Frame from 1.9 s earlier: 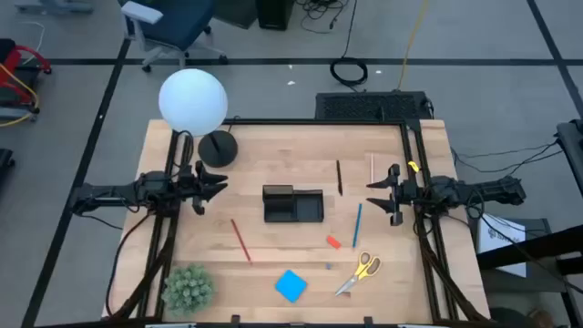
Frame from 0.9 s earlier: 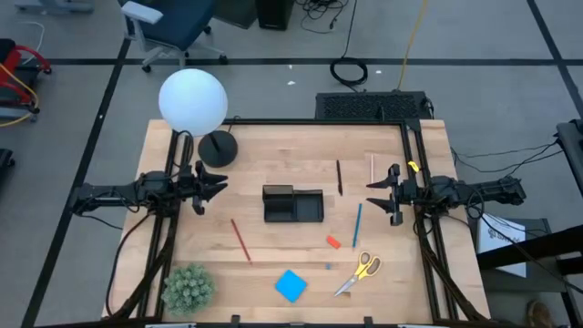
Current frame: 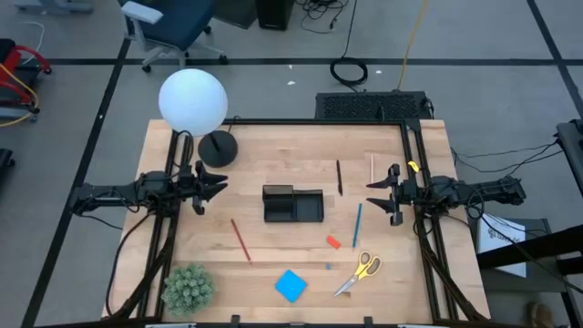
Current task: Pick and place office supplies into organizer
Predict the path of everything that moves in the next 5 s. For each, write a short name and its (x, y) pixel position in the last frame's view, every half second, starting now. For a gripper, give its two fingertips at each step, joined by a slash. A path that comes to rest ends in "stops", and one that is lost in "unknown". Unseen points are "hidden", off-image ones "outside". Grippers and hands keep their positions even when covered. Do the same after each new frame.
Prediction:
robot's left gripper: (228, 179)/(228, 185) (228, 179)/(228, 185) (228, 179)/(228, 185) (228, 179)/(228, 185) (228, 179)/(228, 185) (228, 179)/(228, 185) (228, 179)/(228, 185) (228, 178)/(228, 185) (226, 175)/(227, 181) (223, 169)/(223, 175) (219, 164)/(220, 170)

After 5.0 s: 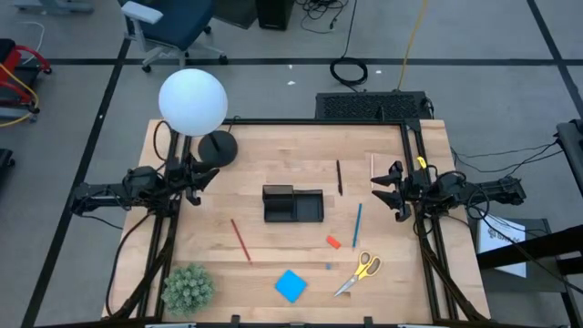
robot's left gripper: (219, 164)/(220, 170) (212, 147)/(214, 154) (220, 133)/(222, 141) (223, 132)/(225, 140) (224, 131)/(226, 139) (234, 133)/(236, 141) (226, 108)/(225, 108) (225, 107)/(223, 106) (224, 105)/(226, 110) stops
robot's right gripper: (370, 193)/(369, 182) (382, 184)/(381, 173) (385, 176)/(384, 162) (375, 171)/(374, 155) (369, 174)/(368, 159) (363, 180)/(361, 166) (360, 185)/(359, 171) (363, 188)/(361, 174) (364, 189)/(362, 175) (359, 195)/(357, 182) (357, 202)/(355, 190)

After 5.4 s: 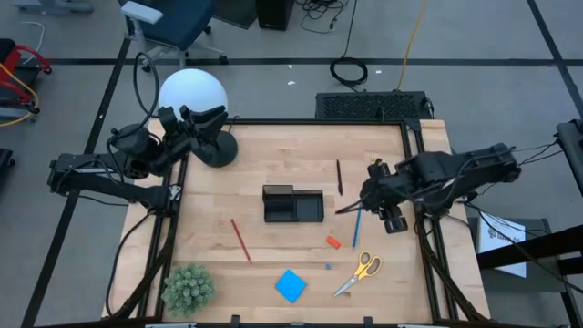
tiny blue eraser: (328, 266) (328, 266) (328, 266) (328, 266) (328, 266) (328, 266) (328, 266) (328, 266) (326, 256) (321, 233) (318, 227)
robot's right gripper: (374, 213)/(370, 200) (372, 243)/(365, 231) (370, 258)/(363, 246) (383, 271)/(376, 260) (385, 279)/(378, 268) (382, 278)/(375, 268) (382, 276)/(375, 266) (382, 274)/(375, 264) (383, 272)/(377, 264) (380, 267)/(380, 266) (380, 267)/(379, 266)

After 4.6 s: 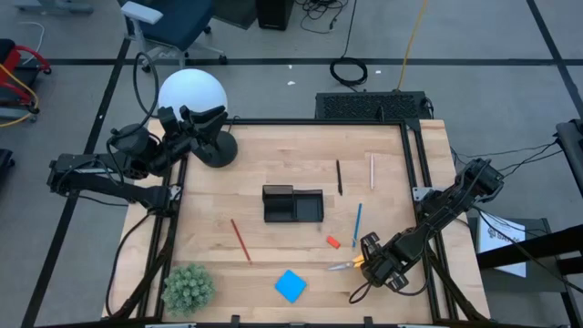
yellow-handled scissors: (358, 262) (358, 262) (355, 268) (344, 269) (328, 258) (308, 243) (302, 211) (304, 180) (310, 158) (311, 145) (302, 144)
robot's left gripper: (225, 106)/(228, 112) (225, 106)/(228, 112) (225, 106)/(228, 112) (225, 107)/(228, 111) (235, 120)/(238, 126) (244, 140)/(245, 149) (245, 153)/(246, 163) (266, 148)/(269, 158) (278, 139)/(284, 153) (287, 139)/(295, 157) (288, 137)/(295, 155)
robot's right gripper: (380, 267)/(379, 266) (379, 267)/(378, 266) (372, 277)/(372, 277) (360, 277)/(359, 276) (341, 266)/(341, 265) (319, 251)/(319, 250) (309, 221)/(309, 220) (305, 192)/(305, 191) (310, 165)/(311, 164) (308, 157)/(309, 156) (299, 156)/(299, 155)

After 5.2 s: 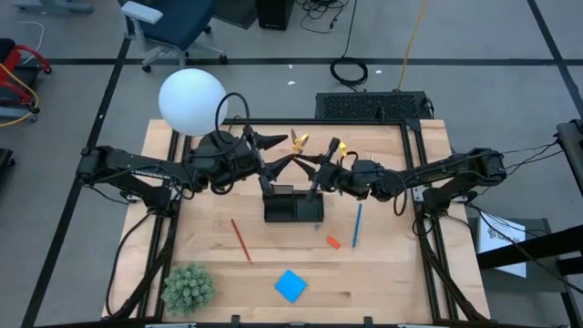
yellow-handled scissors: (298, 143) (294, 143) (291, 142) (286, 143) (288, 145) (283, 145) (267, 143) (258, 155) (265, 172) (276, 189) (280, 193)
robot's left gripper: (287, 136)/(294, 154) (286, 132)/(294, 149) (292, 128)/(300, 145) (294, 131)/(296, 137) (295, 136)/(296, 137) (294, 135)/(294, 135) (276, 130)/(276, 130) (264, 140)/(264, 141) (278, 163)/(278, 164) (290, 177)/(290, 177) (294, 188)/(294, 188)
robot's right gripper: (293, 156)/(293, 155) (286, 160)/(286, 159) (285, 161)/(285, 160) (286, 160)/(287, 159) (286, 162)/(287, 159) (284, 174)/(287, 163) (289, 181)/(294, 170) (290, 189)/(292, 180) (293, 201)/(292, 199) (294, 207)/(293, 209) (293, 215)/(291, 217)

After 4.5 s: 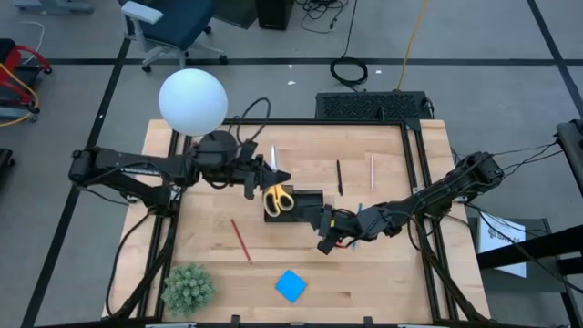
yellow-handled scissors: (276, 189) (280, 193) (283, 198) (287, 203) (287, 202) (287, 200) (288, 200) (290, 192) (289, 185) stops
robot's left gripper: (290, 177)/(290, 177) (294, 188)/(294, 188) (301, 192)/(301, 193) (301, 192)/(301, 192) (301, 193)/(301, 193) (302, 178)/(302, 182) (296, 157)/(295, 166) (270, 131)/(272, 143) (254, 160)/(253, 174) (253, 170)/(254, 184) (247, 172)/(248, 186)
robot's right gripper: (294, 207)/(293, 209) (293, 215)/(291, 217) (292, 215)/(291, 217) (287, 205)/(286, 206) (286, 207)/(286, 206) (286, 206)/(286, 205) (287, 202)/(287, 201) (289, 192)/(289, 191) (288, 179)/(289, 177) (282, 182)/(282, 180) (283, 181)/(283, 179)

